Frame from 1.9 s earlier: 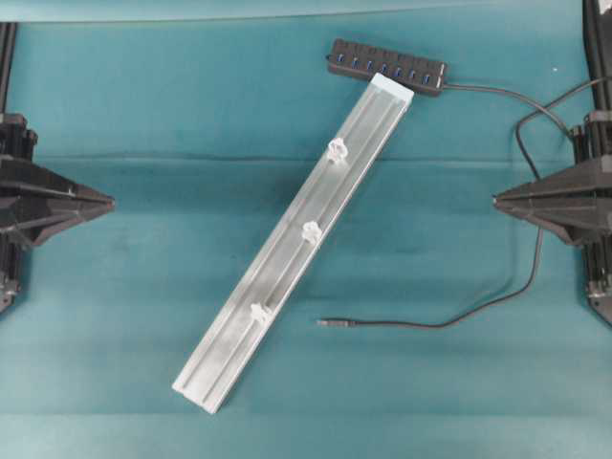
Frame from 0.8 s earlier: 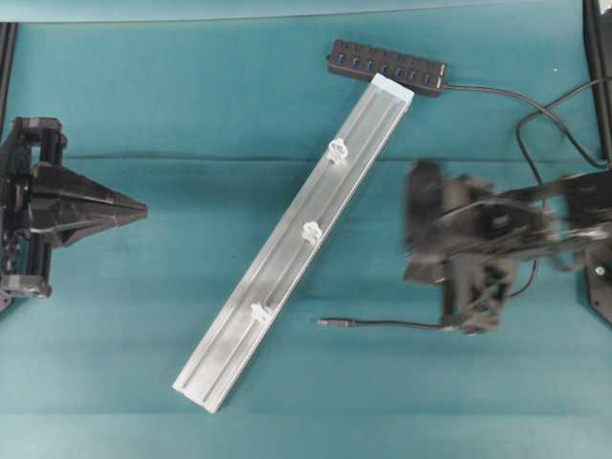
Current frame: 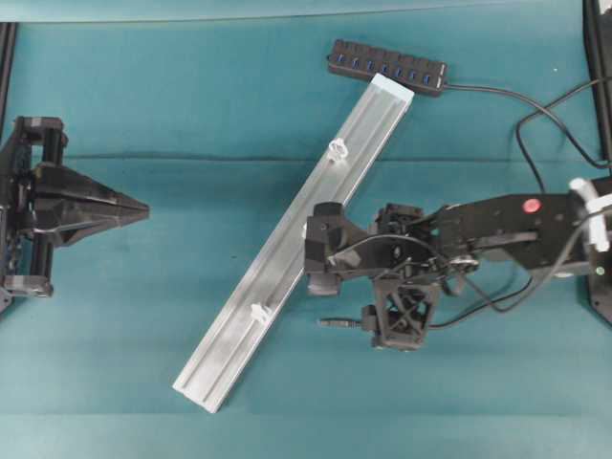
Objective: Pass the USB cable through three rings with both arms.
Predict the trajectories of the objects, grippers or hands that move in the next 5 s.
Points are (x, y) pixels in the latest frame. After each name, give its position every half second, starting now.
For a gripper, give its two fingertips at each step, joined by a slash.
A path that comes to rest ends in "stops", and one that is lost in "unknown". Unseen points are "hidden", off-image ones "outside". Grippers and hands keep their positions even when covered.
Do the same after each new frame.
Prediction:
black USB cable: (538, 234) (538, 234) (538, 234) (539, 234) (540, 232) (540, 231) (538, 207) (532, 161) (523, 127) (514, 92) (506, 75)
robot's left gripper: (141, 210)/(141, 210) (140, 212)/(140, 212) (140, 214)/(140, 214) (140, 214)/(140, 214) (140, 214)/(140, 214) (138, 212)/(138, 212) (136, 215)/(136, 215) (132, 214)/(132, 214) (129, 203)/(129, 203) (119, 188)/(119, 189) (113, 178)/(112, 193)
robot's right gripper: (367, 327)/(369, 271) (360, 358)/(363, 305) (362, 353)/(365, 305) (365, 345)/(366, 314) (371, 351)/(371, 327) (373, 343)/(373, 332) (372, 333)/(372, 323) (390, 216)/(390, 204) (425, 113)/(423, 102) (422, 90)/(418, 80) (409, 98)/(403, 89)

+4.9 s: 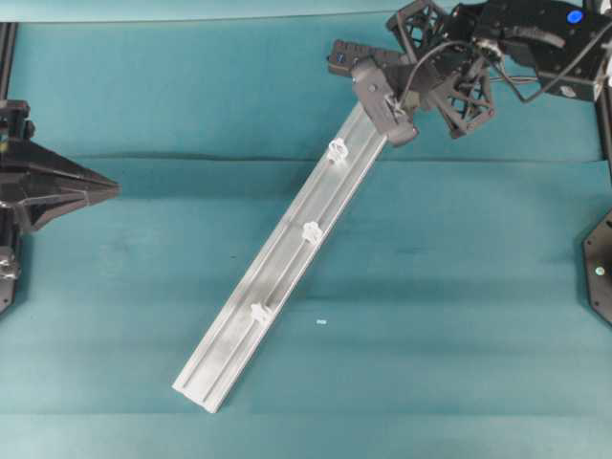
black USB cable: (512, 80) (488, 57) (474, 55) (462, 53) (454, 56) stops
robot's left gripper: (111, 180)/(110, 189) (127, 150)/(125, 221) (141, 159)/(141, 225) (143, 160)/(144, 226) (144, 160)/(144, 225) (175, 157)/(178, 222) (210, 119)/(225, 177) (275, 128)/(292, 182) (299, 137)/(315, 188) (309, 137)/(326, 184) (320, 150)/(326, 168)
robot's right gripper: (413, 95)/(408, 86) (399, 109)/(394, 101) (381, 121)/(375, 113) (369, 132)/(363, 124) (354, 149)/(348, 141) (348, 151)/(342, 143) (349, 155)/(343, 147) (345, 152)/(340, 143) stops

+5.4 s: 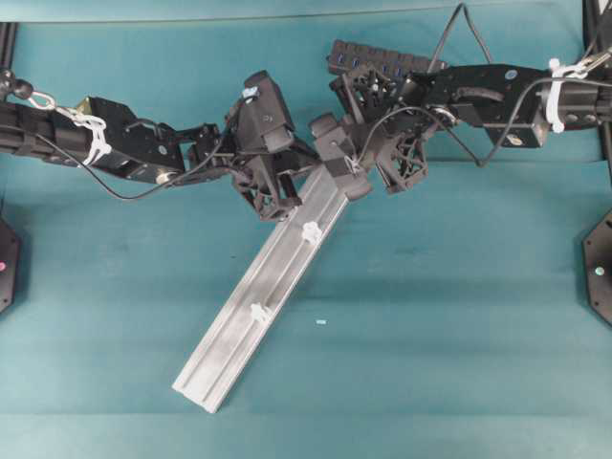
black USB cable: (451, 57) (451, 57) (447, 54) (445, 46) (442, 51) (442, 51) (442, 51) (441, 51) (439, 50) (436, 51) (431, 53)
robot's left gripper: (322, 156)/(324, 162) (324, 155)/(326, 160) (316, 155)/(319, 160) (307, 159)/(311, 162) (308, 175)/(311, 177) (308, 175)/(312, 177) (308, 175)/(312, 177) (299, 168)/(325, 183) (259, 171)/(290, 192) (223, 170)/(249, 197) (212, 188)/(228, 230)
robot's right gripper: (343, 151)/(339, 142) (344, 151)/(339, 142) (358, 167)/(336, 116) (355, 167)/(338, 114) (338, 185)/(319, 134) (334, 184)/(318, 144) (326, 165)/(323, 157) (330, 165)/(327, 157) (342, 172)/(337, 165) (351, 185)/(346, 178) (347, 197)/(342, 190)

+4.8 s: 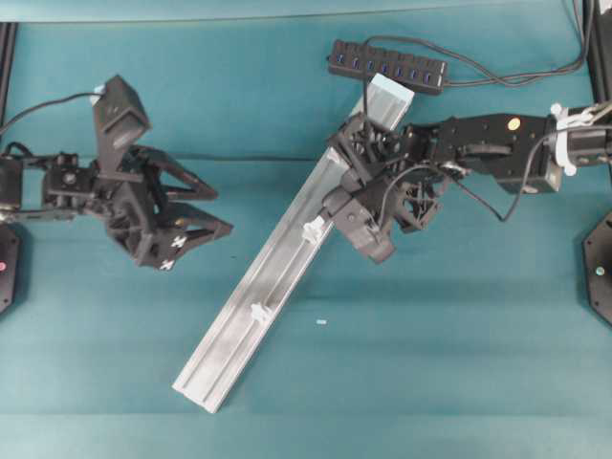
black USB cable: (432, 52) (428, 54) (425, 57) (421, 61) (421, 61) (421, 61) (421, 61) (421, 61) (421, 61) (420, 62) (417, 65)
robot's left gripper: (216, 188)/(234, 228) (207, 185)/(223, 227) (201, 186)/(216, 228) (208, 191)/(224, 232) (253, 197)/(269, 237) (288, 212)/(307, 250) (296, 222)/(315, 260) (302, 228)/(315, 254) (308, 234)/(313, 243) (308, 234)/(312, 243) (298, 243)/(302, 250)
robot's right gripper: (349, 194)/(344, 188) (343, 202)/(337, 195) (329, 215)/(324, 208) (321, 222)/(316, 215) (320, 221)/(315, 214) (320, 220)/(314, 213) (320, 219)/(315, 212) (320, 219)/(315, 212) (320, 219)/(315, 212) (322, 220)/(317, 212) (338, 234)/(312, 182)

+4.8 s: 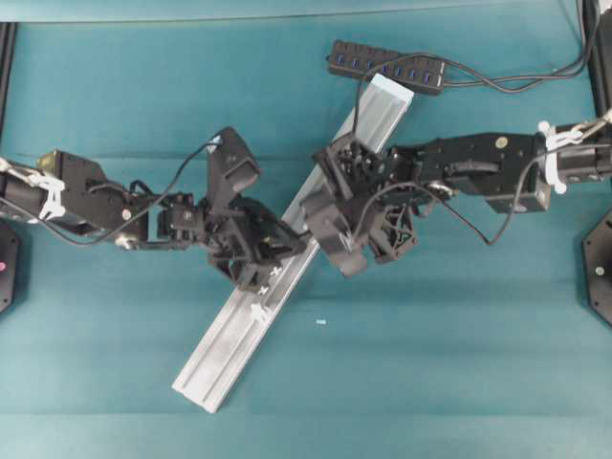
black USB cable: (419, 62) (415, 68) (411, 74) (411, 74) (410, 75) (405, 81) (400, 88) (396, 96) (393, 105) (390, 114) (387, 133)
robot's left gripper: (304, 239)/(308, 246) (282, 250)/(285, 254) (279, 258)/(282, 262) (278, 257)/(282, 261) (275, 257)/(278, 261) (275, 256)/(280, 262) (233, 244)/(257, 274) (192, 241)/(209, 277) (176, 241)/(193, 279) stops
robot's right gripper: (334, 231)/(314, 197) (336, 238)/(309, 186) (325, 254)/(297, 202) (310, 266)/(284, 220) (298, 244)/(294, 237) (293, 244)/(289, 237) (293, 255)/(287, 249) (297, 262)/(291, 256) (297, 269)/(291, 264) (286, 286)/(280, 281) (265, 305)/(259, 300)

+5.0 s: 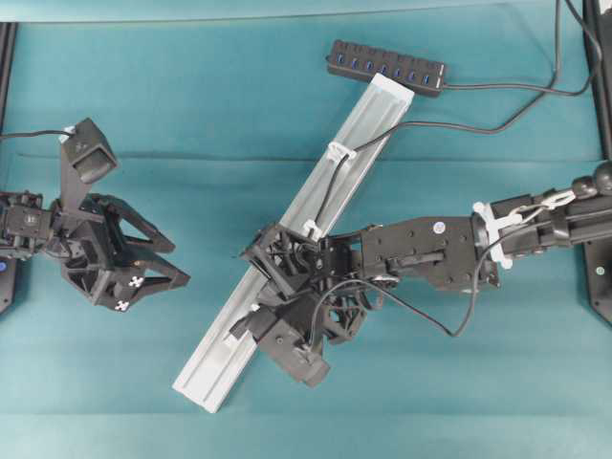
black USB cable: (387, 133) (387, 133) (387, 133) (387, 132) (387, 130) (387, 130) (387, 131) (385, 133) (383, 136) (376, 142) (370, 147)
robot's left gripper: (174, 241)/(191, 278) (200, 282)/(209, 316) (230, 297)/(248, 331) (234, 301)/(253, 337) (244, 304)/(263, 338) (256, 318)/(259, 324) (255, 318)/(258, 324) (256, 319)/(258, 324) (242, 323)/(245, 329) (221, 329)/(223, 335) (202, 320)/(203, 325)
robot's right gripper: (265, 305)/(259, 300) (266, 307)/(260, 300) (267, 306)/(261, 300) (267, 306)/(261, 300) (268, 304)/(263, 298) (269, 304)/(264, 298) (269, 304)/(264, 298) (287, 320)/(259, 279) (291, 304)/(267, 245) (295, 258)/(280, 193) (276, 212)/(280, 143)

